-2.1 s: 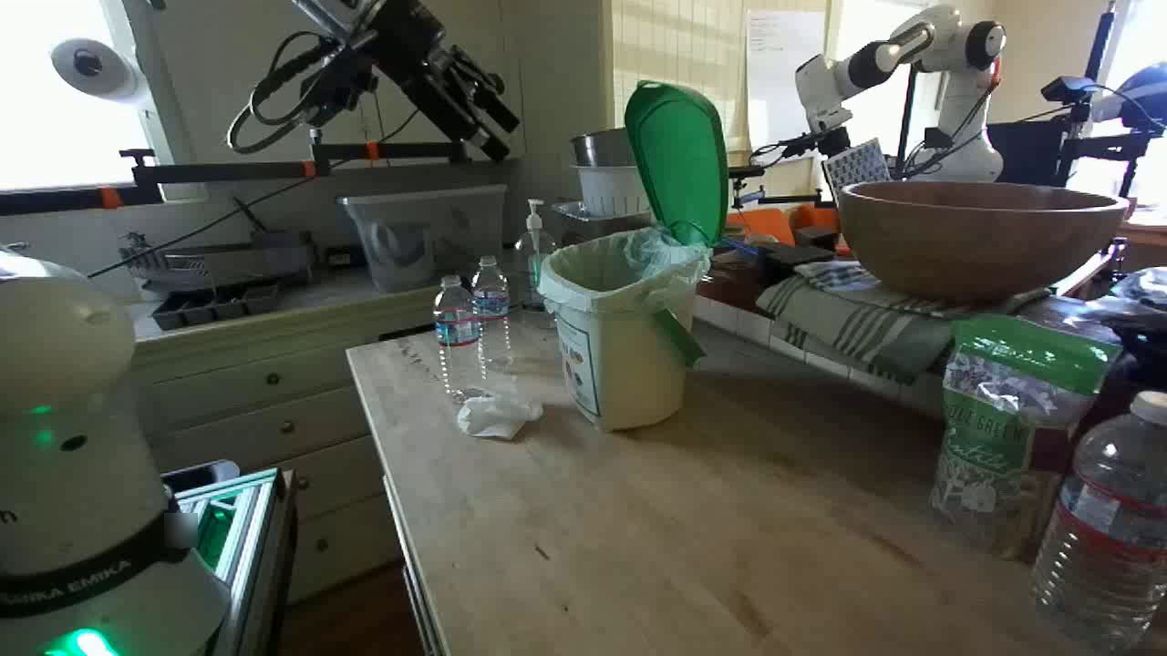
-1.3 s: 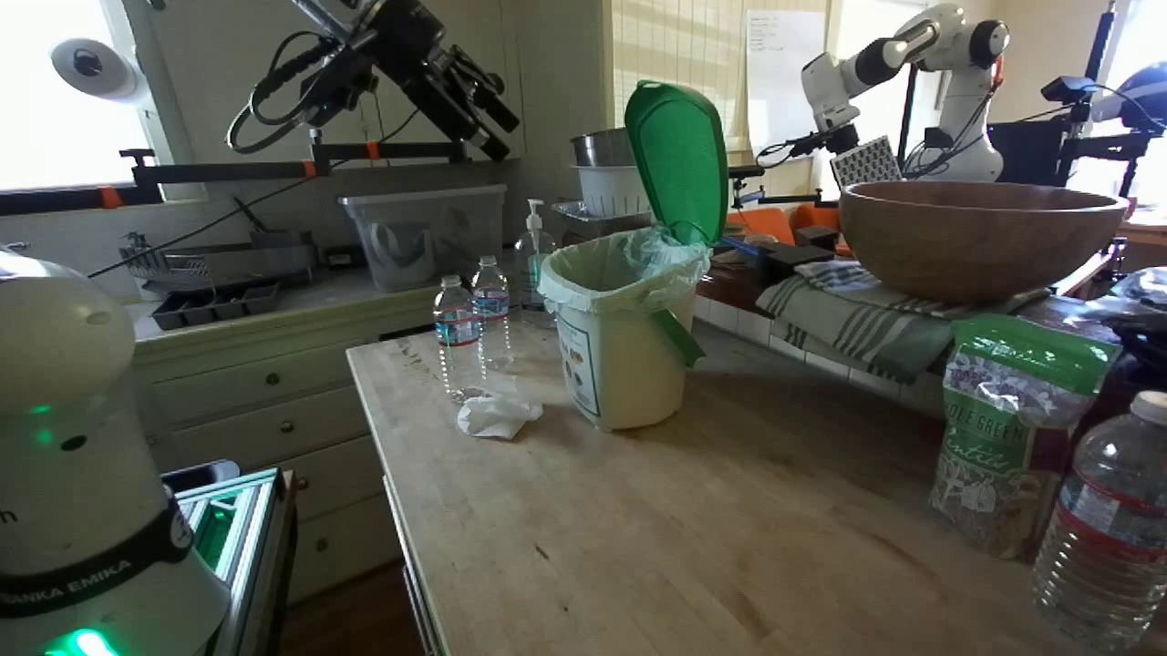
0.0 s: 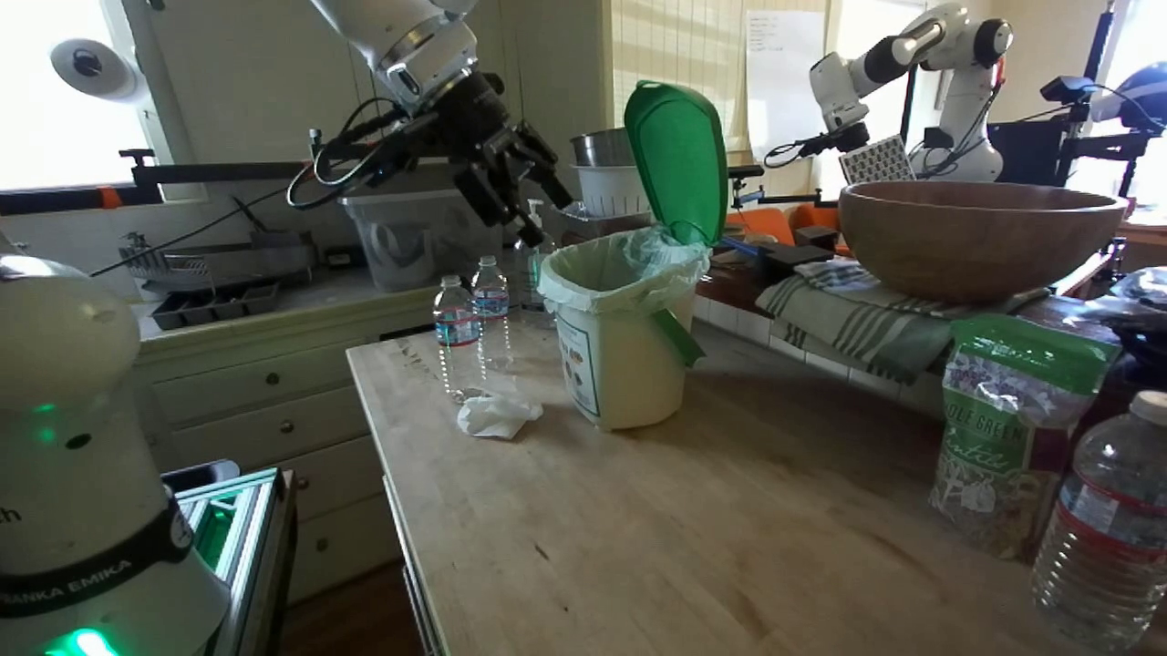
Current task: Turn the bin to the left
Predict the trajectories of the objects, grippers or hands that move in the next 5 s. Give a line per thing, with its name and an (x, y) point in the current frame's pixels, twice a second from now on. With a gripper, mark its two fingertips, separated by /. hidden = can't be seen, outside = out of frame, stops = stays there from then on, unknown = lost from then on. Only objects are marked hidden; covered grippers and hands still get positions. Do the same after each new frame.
white compost bin with green lid: (634, 288) (634, 288) (634, 288) (634, 288) (635, 288) (635, 288) (636, 288) (622, 289) (602, 291) (583, 293) (573, 296)
crumpled white tissue: (498, 417) (498, 417) (498, 417) (498, 417) (498, 417) (498, 417) (498, 417) (486, 423) (471, 432) (455, 440) (447, 442)
gripper: (542, 241)/(566, 206) (526, 272)/(556, 242) (534, 271)/(560, 239) (546, 287)/(569, 250) (546, 305)/(569, 268) (561, 312)/(579, 273) (574, 318)/(585, 290) (587, 317)/(590, 307) (596, 319)/(599, 311) (599, 323)/(601, 316) (631, 323)/(628, 317)

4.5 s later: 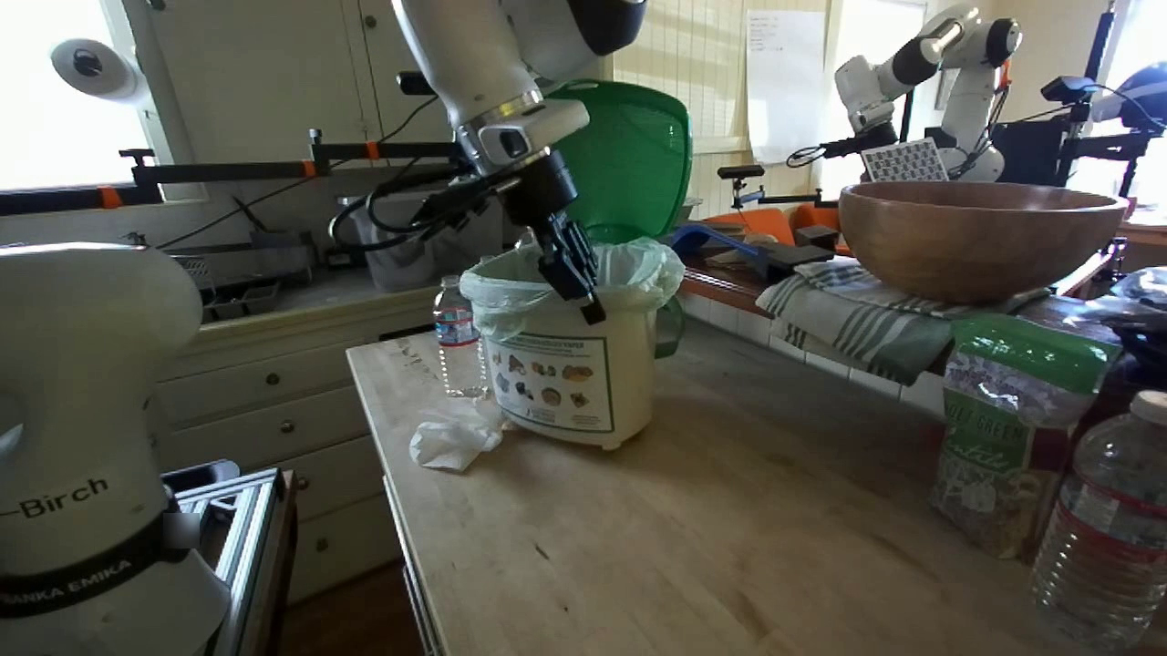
white compost bin with green lid: (582, 293) (572, 296) (562, 299) (554, 301) (553, 302) (547, 301) (539, 303) (532, 304) stops
crumpled white tissue: (454, 441) (446, 442) (438, 442) (432, 443) (432, 443) (427, 444) stops
gripper: (601, 323)/(602, 316) (632, 323)/(629, 317) (631, 331)/(626, 325) (632, 335)/(626, 330) (639, 334)/(632, 330) (634, 331)/(627, 327) (637, 332)/(628, 329) (640, 329)/(630, 326) (641, 321)/(631, 319) (643, 312)/(633, 311) (644, 309)/(633, 309)

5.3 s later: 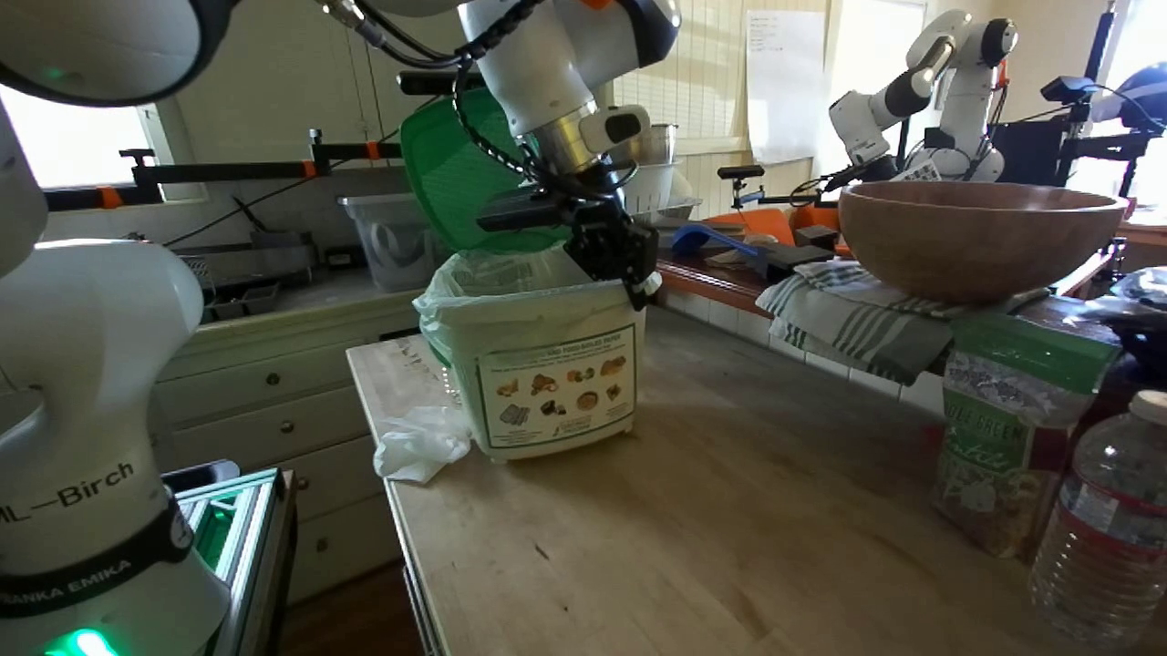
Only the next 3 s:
gripper: (642, 310)/(632, 309) (645, 326)/(616, 324) (646, 312)/(593, 310) (645, 258)/(591, 264) (633, 234)/(582, 240) (611, 219)/(565, 225) (583, 209)/(544, 217)

